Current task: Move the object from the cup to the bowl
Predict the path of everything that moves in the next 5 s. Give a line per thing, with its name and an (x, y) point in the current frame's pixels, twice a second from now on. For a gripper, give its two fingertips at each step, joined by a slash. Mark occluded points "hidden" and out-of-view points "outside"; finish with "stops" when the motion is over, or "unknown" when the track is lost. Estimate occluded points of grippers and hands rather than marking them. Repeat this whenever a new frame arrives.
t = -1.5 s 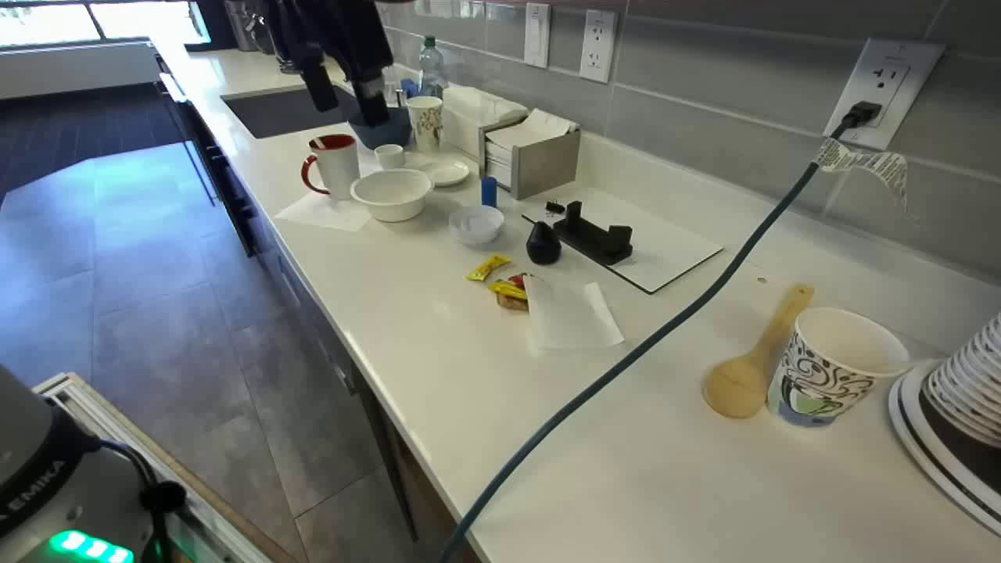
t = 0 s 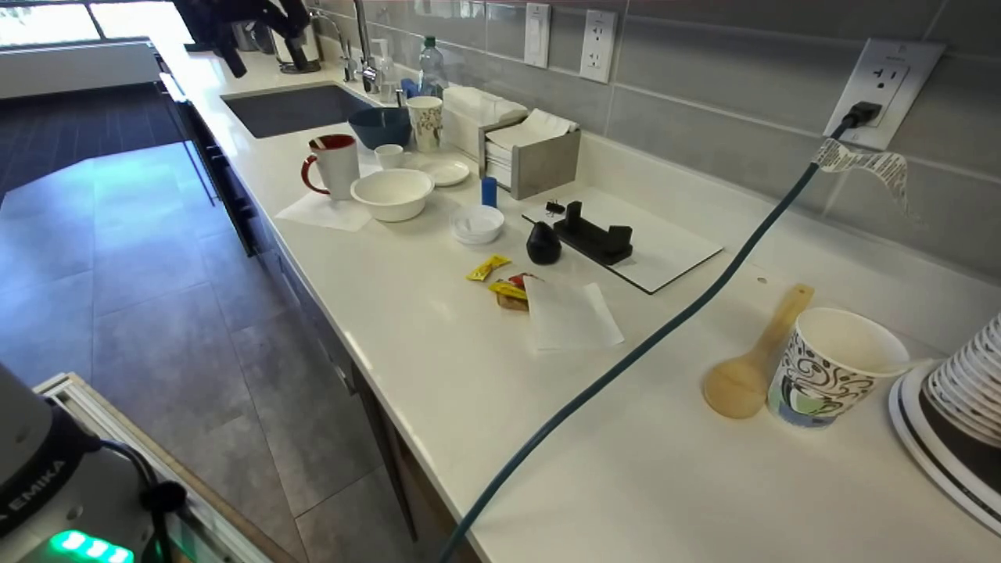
gripper: (305, 68)/(249, 75) (337, 103)/(284, 105) (337, 100)/(284, 103) (327, 110)/(276, 111) (328, 110)/(281, 109) (337, 127)/(300, 124) (335, 137)/(316, 136) (332, 141)/(313, 140) (328, 144)/(315, 143) (325, 144)/(319, 144) (321, 137)/(316, 137)

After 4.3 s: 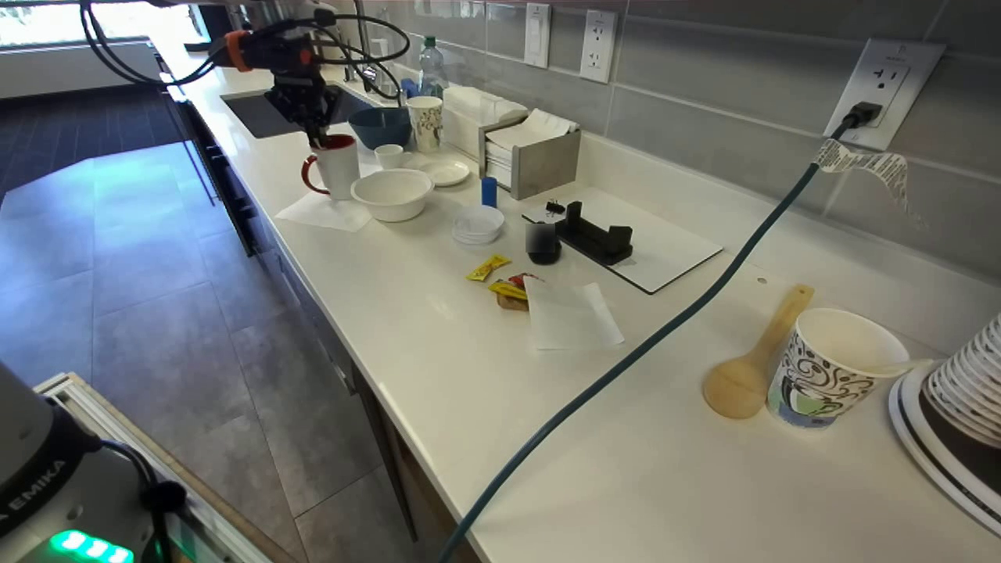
light wooden spoon: (333, 166) (332, 161) (328, 147) (322, 118) (339, 111) (378, 143) (387, 178) (386, 191) stops
gripper: (326, 144)/(318, 144) (324, 142)/(319, 141) (315, 125)/(310, 125) (299, 87)/(293, 87) (321, 72)/(315, 72) (356, 120)/(351, 119) (366, 154)/(361, 153) (369, 174)/(364, 173) (368, 164)/(346, 161) (356, 115)/(315, 106) (345, 57)/(304, 49)

